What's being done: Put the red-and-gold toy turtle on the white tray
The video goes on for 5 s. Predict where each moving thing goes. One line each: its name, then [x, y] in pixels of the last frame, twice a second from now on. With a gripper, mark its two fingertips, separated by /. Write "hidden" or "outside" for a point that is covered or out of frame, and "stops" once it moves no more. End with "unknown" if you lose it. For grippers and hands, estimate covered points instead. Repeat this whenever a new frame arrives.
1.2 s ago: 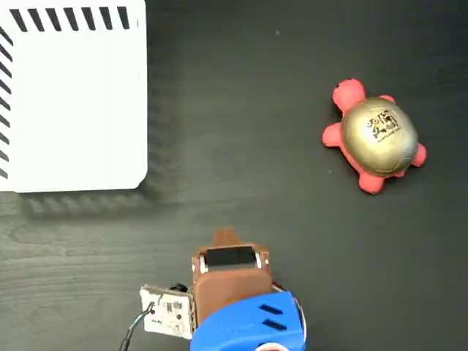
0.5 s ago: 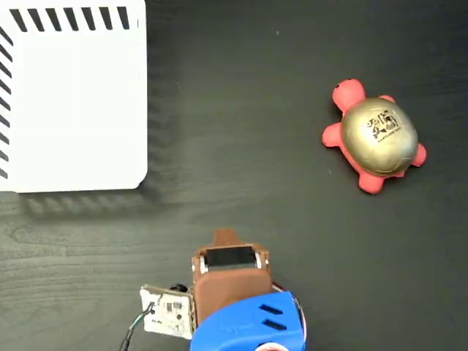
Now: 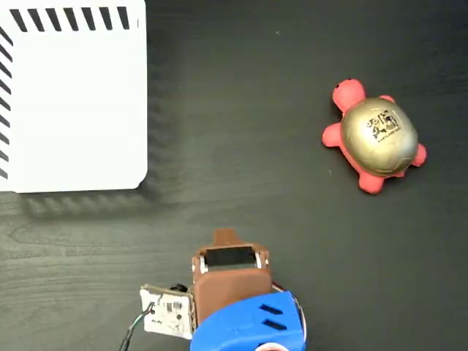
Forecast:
red-and-gold toy turtle: [375, 136] [375, 136] [375, 136] hidden [375, 136] [375, 136] [375, 136] [374, 137] [372, 140] [380, 132] [355, 96]
brown robot gripper: [224, 230]/[227, 237] [260, 201]/[258, 210] [331, 146]/[319, 169] [377, 108]/[351, 152] [388, 109]/[352, 153] [397, 111]/[353, 155] [400, 113]/[354, 156] [399, 117]/[355, 156] [396, 123]/[355, 159] [405, 114]/[362, 151] [380, 74]/[340, 118]

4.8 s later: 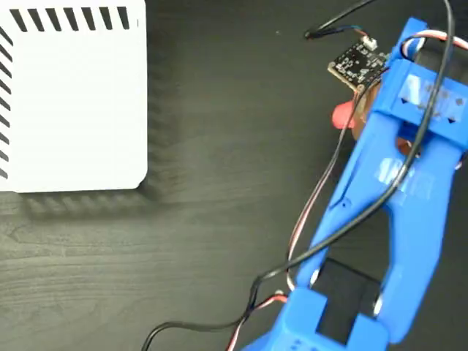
red-and-gold toy turtle: [391, 116] [302, 66] [170, 64] [68, 81] [65, 87] [67, 99] [71, 107] [72, 108] hidden hidden [72, 108]
brown robot gripper: [417, 97]/[372, 136] [324, 40]/[292, 90] [183, 33]/[171, 93] [73, 47]/[77, 112] [71, 55]/[76, 118] [74, 68]/[77, 129] [78, 68]/[79, 138] [65, 58]/[70, 134] [52, 21]/[64, 86] [101, 65]/[112, 104] [165, 156]/[170, 170]

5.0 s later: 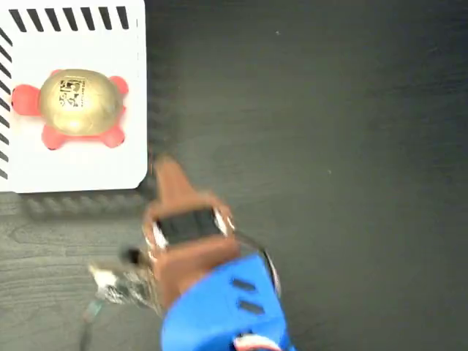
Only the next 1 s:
brown robot gripper: [165, 156]/[170, 170] [198, 222]/[201, 231] [207, 231]/[209, 238]

